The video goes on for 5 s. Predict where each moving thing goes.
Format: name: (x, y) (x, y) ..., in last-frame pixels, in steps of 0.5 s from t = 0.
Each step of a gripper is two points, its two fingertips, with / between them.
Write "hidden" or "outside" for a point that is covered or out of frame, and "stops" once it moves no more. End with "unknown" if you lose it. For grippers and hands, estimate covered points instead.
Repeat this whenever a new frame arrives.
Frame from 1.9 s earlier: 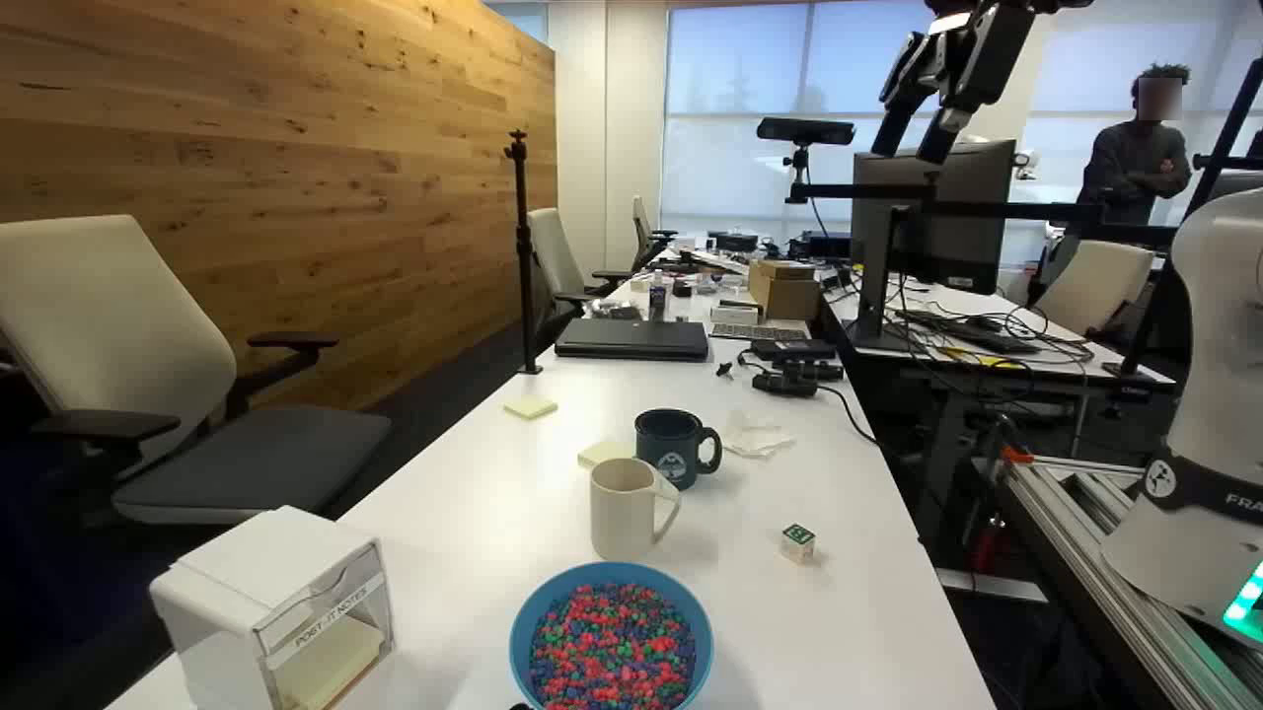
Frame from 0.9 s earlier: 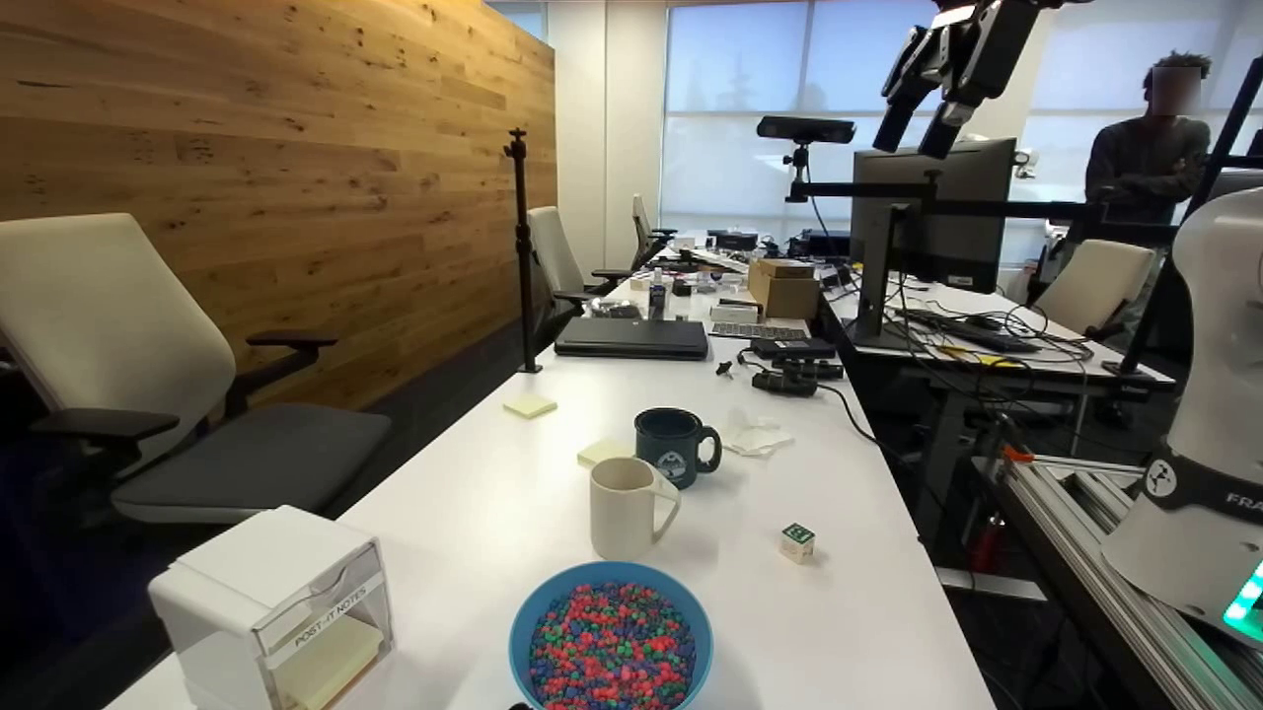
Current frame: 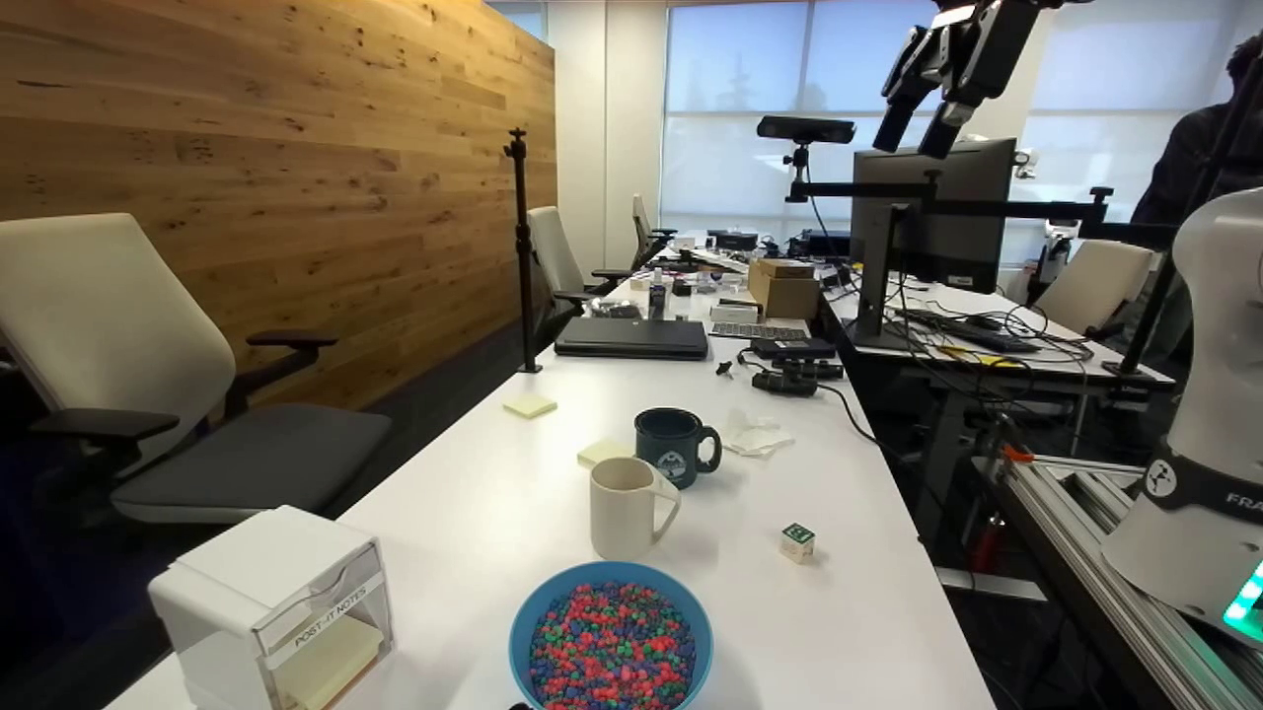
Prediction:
gripper: (881, 151)/(921, 158) (881, 151)/(921, 158) (881, 151)/(921, 158) (881, 151)/(921, 158) (878, 152)/(918, 159) (819, 134)/(846, 138) (753, 133)/(765, 135) (728, 154)/(732, 158) (741, 206)/(745, 220) (737, 219)/(736, 237) (719, 200)/(701, 210)

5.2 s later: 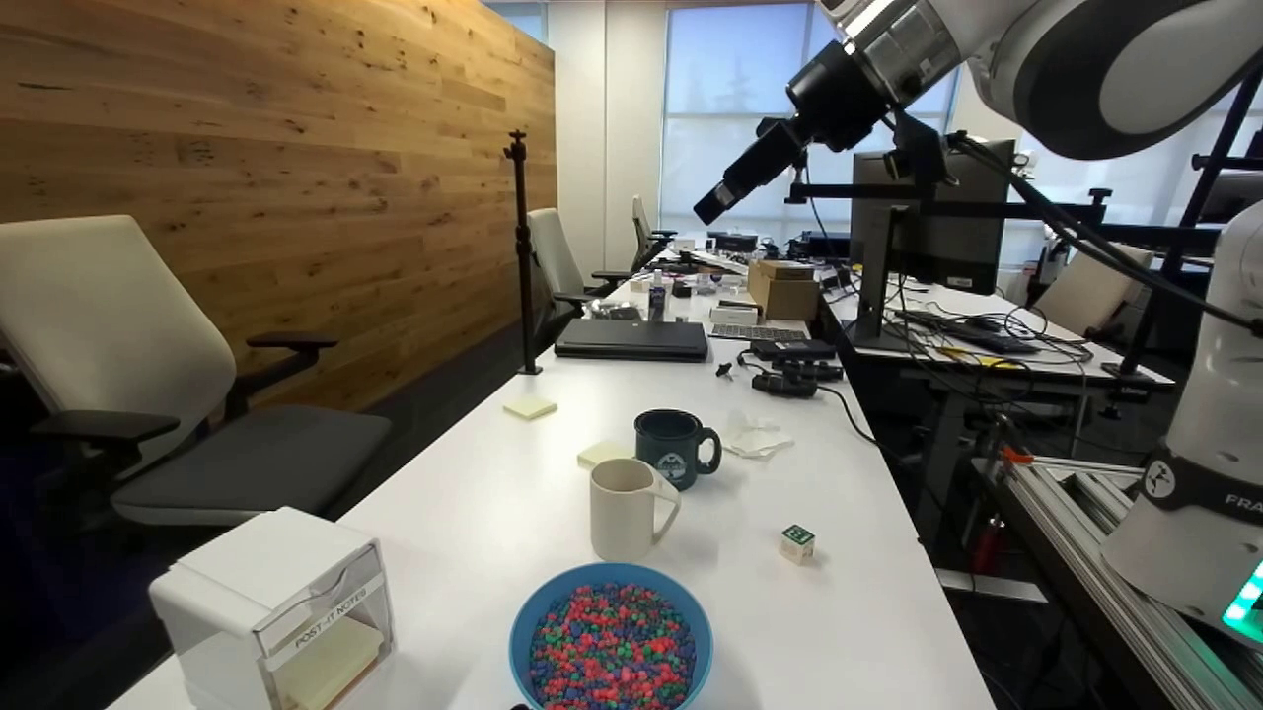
gripper: (719, 204)/(700, 217) (735, 248)/(721, 264) (721, 247)/(708, 257) stops

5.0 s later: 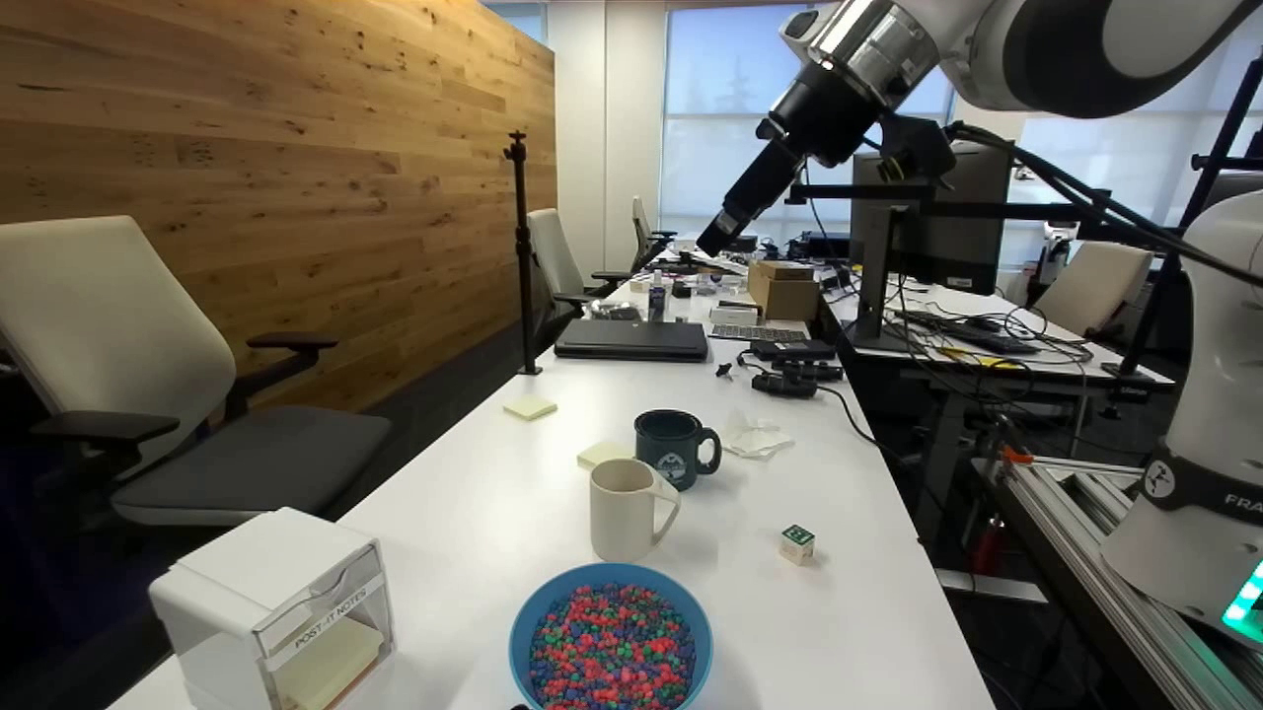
gripper: (718, 241)/(704, 249) (681, 200)/(661, 198) (647, 182)/(622, 186) (651, 227)/(631, 244) (660, 265)/(638, 289) (661, 277)/(640, 305) (660, 292)/(644, 305) (657, 343)/(642, 349) (668, 366)/(652, 383) (686, 419)/(674, 448) (698, 439)/(686, 471)

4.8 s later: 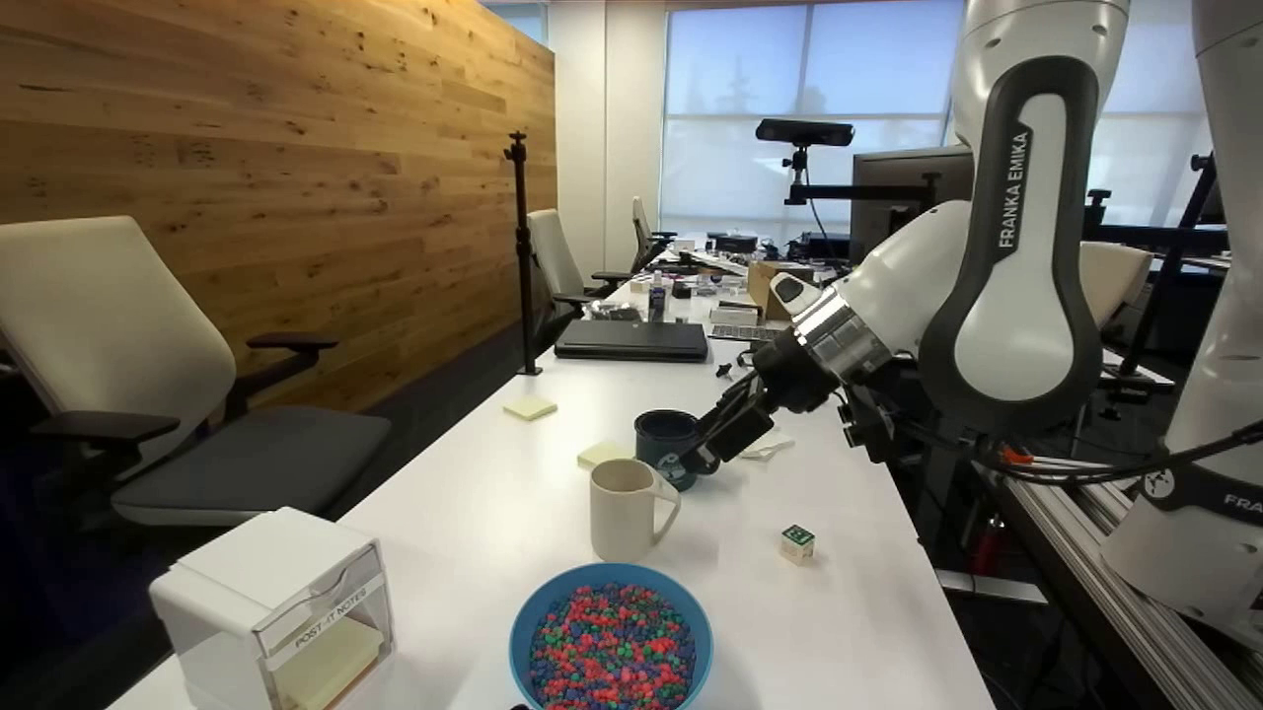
gripper: (696, 434)/(684, 466) (696, 434)/(683, 465) (691, 434)/(675, 464) (686, 437)/(668, 469) (685, 434)/(666, 466) (686, 435)/(668, 468) (697, 468)/(681, 507) (693, 500)/(673, 538) (685, 516)/(660, 550) (688, 521)/(663, 556) (698, 512)/(669, 543)

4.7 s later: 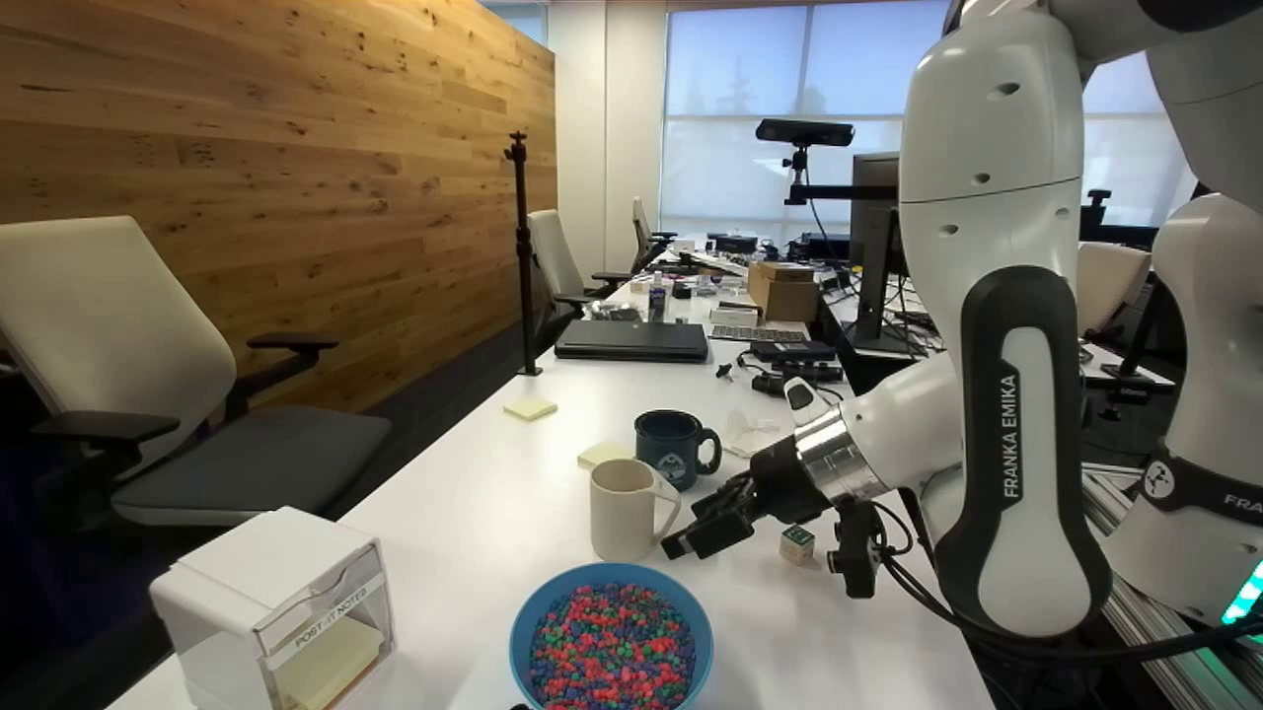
gripper: (693, 518)/(667, 552) (699, 509)/(668, 539) (677, 498)/(646, 529) (680, 504)/(649, 536) (716, 507)/(688, 539) (667, 469)/(641, 500) (645, 459)/(619, 489) (655, 477)/(630, 507) (676, 517)/(650, 548) (669, 505)/(640, 533) (646, 508)/(630, 523)

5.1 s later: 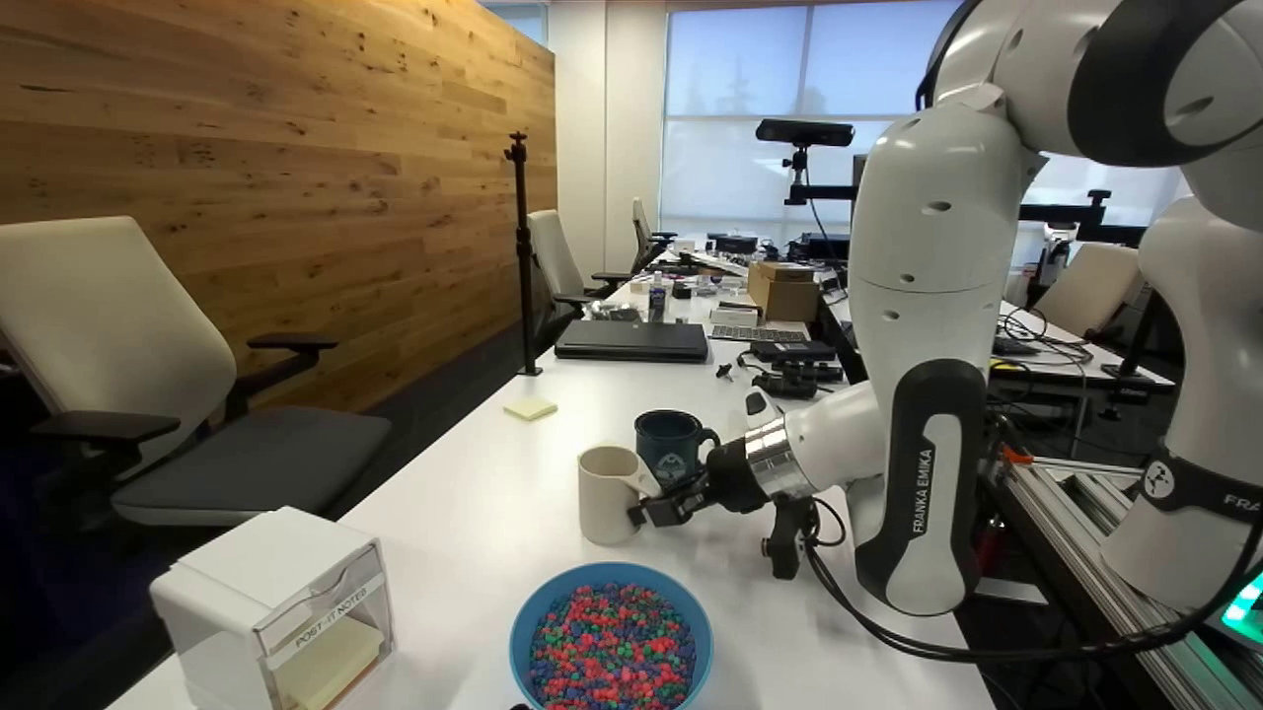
cream mug: (614, 495) (610, 488) (606, 480) (600, 469) (562, 407) (532, 349) (535, 313) (565, 311) (596, 309) (618, 309) (632, 313)
gripper: (642, 510)/(631, 521) (639, 512)/(632, 519) (639, 513)/(633, 521) (630, 490)/(625, 499) (598, 417)/(592, 425) (571, 360)/(561, 368) (571, 320)/(562, 327) (610, 333)/(600, 341) (649, 323)/(640, 333) (681, 321)/(673, 331) (700, 319)/(693, 329)

